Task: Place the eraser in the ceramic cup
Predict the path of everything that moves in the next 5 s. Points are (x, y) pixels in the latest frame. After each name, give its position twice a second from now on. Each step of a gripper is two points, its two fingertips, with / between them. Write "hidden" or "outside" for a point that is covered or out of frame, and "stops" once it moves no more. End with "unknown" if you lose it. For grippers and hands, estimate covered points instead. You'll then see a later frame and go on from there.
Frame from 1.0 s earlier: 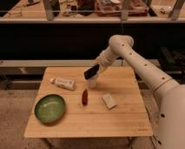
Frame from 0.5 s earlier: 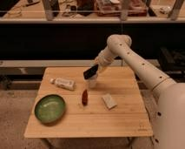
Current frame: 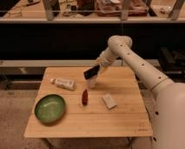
black eraser: (92, 72) (89, 72) (91, 72) (92, 71) (93, 71) (94, 70) (95, 70) (97, 70) (98, 69) (97, 70) (96, 71)
robot's right gripper: (99, 73)/(95, 64) (95, 71)/(93, 65) (96, 65)/(96, 64) (96, 62)/(96, 61) (100, 62)/(99, 61) (105, 64)/(105, 62) (106, 67)/(104, 61) (104, 67)/(103, 61) (103, 67)/(102, 61) (102, 69)/(101, 63) (103, 68)/(101, 62)

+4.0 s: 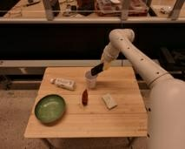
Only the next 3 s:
black eraser: (98, 69) (97, 70) (96, 71) (96, 71) (95, 72) stops
robot's right gripper: (103, 67)/(102, 61) (102, 69)/(101, 63) (103, 68)/(101, 62) (99, 69)/(98, 63) (100, 69)/(99, 63) (99, 69)/(97, 63) (102, 74)/(97, 59)

